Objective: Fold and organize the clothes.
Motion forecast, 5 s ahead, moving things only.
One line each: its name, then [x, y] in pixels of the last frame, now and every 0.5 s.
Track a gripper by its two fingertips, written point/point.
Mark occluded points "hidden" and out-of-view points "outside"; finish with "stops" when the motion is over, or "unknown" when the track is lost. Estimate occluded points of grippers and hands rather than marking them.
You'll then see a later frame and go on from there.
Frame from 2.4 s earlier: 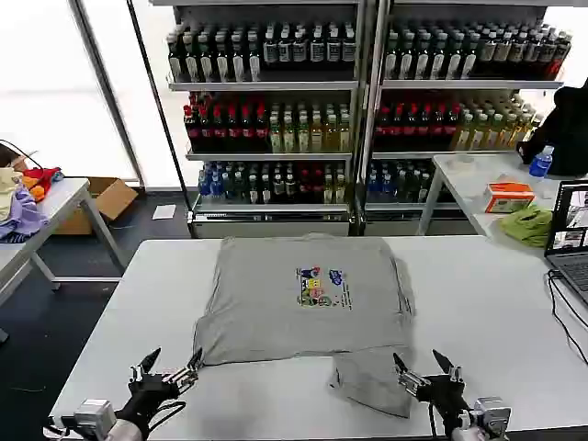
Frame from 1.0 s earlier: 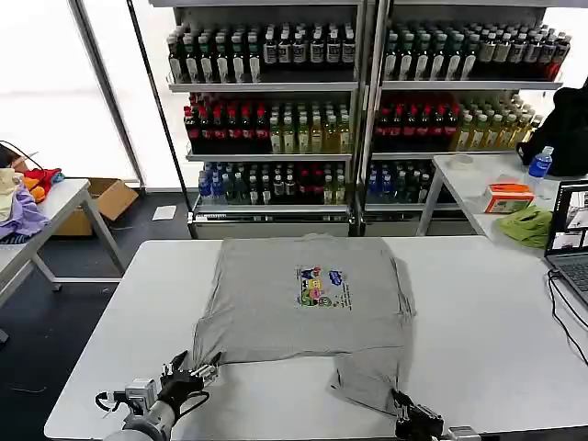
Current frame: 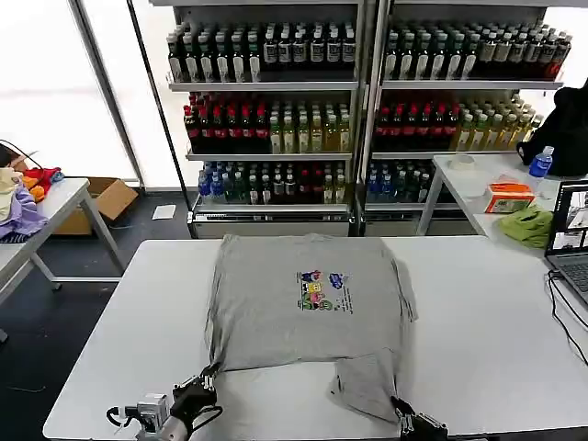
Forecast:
gray polo shirt: [311, 311] [311, 317] [308, 310] [306, 294] [306, 290] [306, 290] [306, 290] [306, 290] [306, 291] [301, 315] [297, 339]
robot's left gripper: [218, 369]/[218, 369] [201, 367]/[201, 367] [201, 336]/[201, 336] [215, 301]/[215, 301] [206, 292]/[233, 290] [184, 300]/[213, 298] [195, 316]/[223, 314] [216, 313]/[216, 313] [213, 320]/[213, 320] [202, 347]/[202, 347] [183, 394]/[183, 394]
robot's right gripper: [389, 404]/[389, 404] [380, 390]/[380, 390] [393, 326]/[393, 326] [398, 284]/[398, 284] [380, 277]/[408, 278] [387, 292]/[417, 292] [383, 321]/[414, 320] [397, 329]/[397, 329] [395, 336]/[395, 336] [396, 355]/[396, 355] [403, 382]/[403, 382]

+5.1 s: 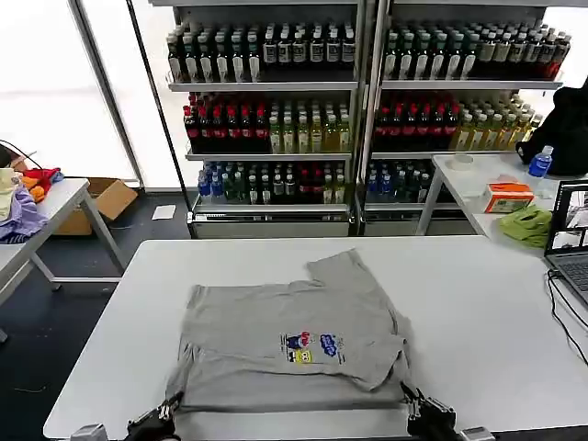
gray polo shirt: [296, 344] [295, 346] [295, 349] [294, 352] [294, 352] [294, 352] [293, 352] [292, 352] [291, 353] [291, 360] [291, 366]
robot's left gripper: [176, 398]/[185, 397] [134, 395]/[169, 389] [116, 338]/[150, 335] [158, 301]/[186, 302] [185, 297]/[210, 300] [191, 293]/[212, 295] [208, 301]/[208, 301] [205, 301]/[205, 301] [199, 291]/[199, 291] [195, 284]/[195, 284] [191, 303]/[191, 303]
robot's right gripper: [391, 387]/[414, 383] [395, 376]/[430, 370] [396, 315]/[428, 308] [361, 269]/[387, 262] [343, 256]/[366, 250] [335, 267]/[358, 261] [342, 266]/[342, 266] [342, 267]/[342, 267] [349, 261]/[349, 261] [359, 263]/[359, 263] [377, 295]/[377, 295]

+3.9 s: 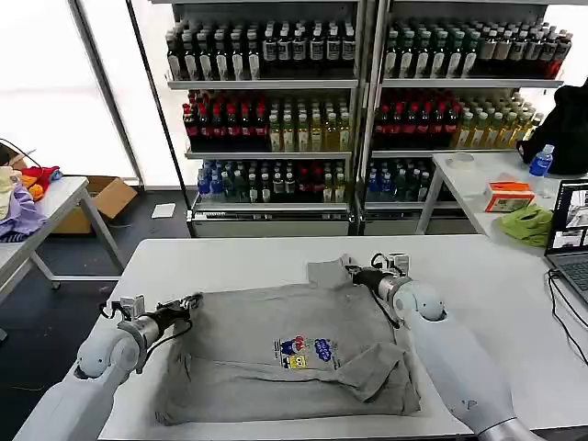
gray polo shirt: [291, 352] [291, 358] [291, 365] [291, 371] [294, 372] [296, 373] [297, 374] [298, 374] [299, 374] [244, 364] [200, 357]
robot's left gripper: [200, 295]/[200, 295] [196, 283]/[196, 283] [191, 296]/[191, 296] [177, 338]/[207, 344] [157, 353]/[190, 358] [150, 361]/[185, 361] [168, 366]/[202, 364] [192, 374]/[192, 374] [195, 366]/[195, 366] [127, 336]/[127, 336] [73, 313]/[73, 313]
robot's right gripper: [347, 262]/[347, 262] [355, 260]/[355, 260] [374, 284]/[374, 284] [376, 339]/[403, 336] [395, 333]/[425, 329] [409, 313]/[441, 304] [412, 316]/[444, 305] [413, 314]/[445, 303] [416, 309]/[448, 298] [416, 303]/[448, 293] [415, 303]/[447, 293]

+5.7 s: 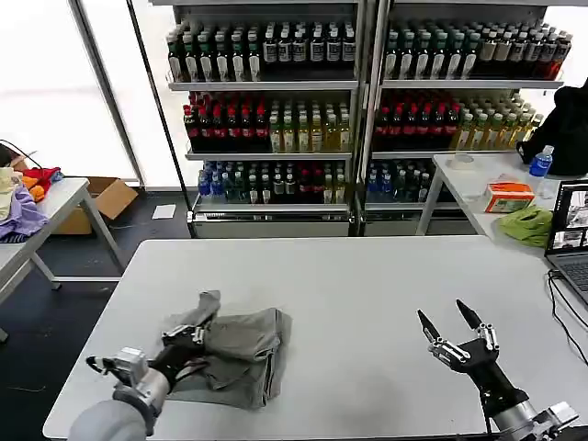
gray polo shirt: [220, 356] [220, 358] [220, 359] [220, 359] [220, 359] [223, 359] [193, 352] [112, 334] [90, 299] [203, 330] [241, 335]
robot's left gripper: [224, 315]/[224, 315] [239, 319]/[268, 326] [209, 299]/[239, 302] [150, 324]/[181, 324] [162, 344]/[191, 342] [185, 353]/[185, 353] [176, 335]/[176, 335] [65, 303]/[65, 303] [95, 264]/[95, 264] [250, 311]/[253, 311] [310, 289]/[339, 289]
robot's right gripper: [420, 306]/[453, 297] [420, 306]/[453, 297] [414, 306]/[446, 297] [410, 304]/[442, 295] [412, 305]/[443, 297] [413, 304]/[444, 295] [415, 300]/[447, 292] [415, 295]/[447, 287] [423, 294]/[456, 287] [428, 295]/[460, 290] [392, 315]/[422, 310]

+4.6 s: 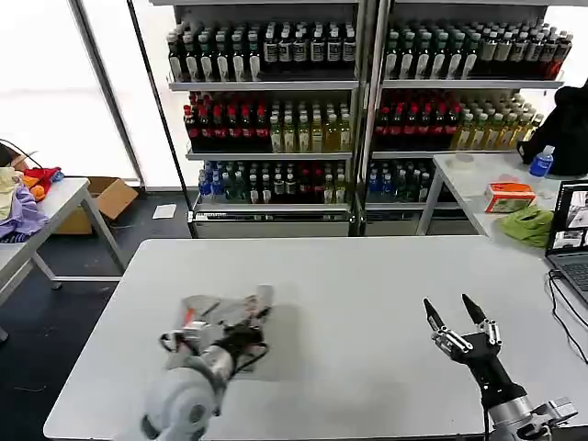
gray polo shirt: [225, 336] [244, 335] [264, 334] [283, 333] [283, 333] [306, 334] [316, 334] [325, 334] stops
robot's left gripper: [266, 308]/[289, 308] [310, 282]/[338, 282] [221, 260]/[251, 260] [154, 265]/[189, 266] [131, 270]/[167, 269] [127, 271]/[162, 269] [129, 274]/[164, 271] [127, 278]/[162, 274] [124, 287]/[158, 282] [124, 286]/[159, 281] [130, 291]/[165, 287]
robot's right gripper: [422, 298]/[455, 294] [385, 315]/[415, 311] [346, 315]/[373, 312] [330, 318]/[330, 318] [328, 324]/[328, 324] [354, 323]/[354, 323] [372, 320]/[400, 316] [364, 281]/[393, 274] [311, 298]/[339, 287] [311, 305]/[338, 292] [336, 283]/[367, 274]

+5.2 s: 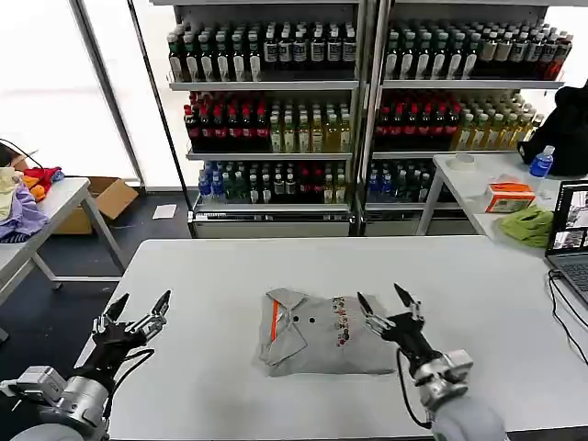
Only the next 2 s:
robot's left gripper: [134, 293]/[169, 290] [146, 306]/[181, 304] [159, 314]/[194, 314] [163, 319]/[199, 320] [167, 320]/[203, 322]
robot's right gripper: [361, 290]/[392, 282] [409, 309]/[442, 304] [408, 319]/[441, 313] [408, 326]/[442, 319] [410, 325]/[444, 318]

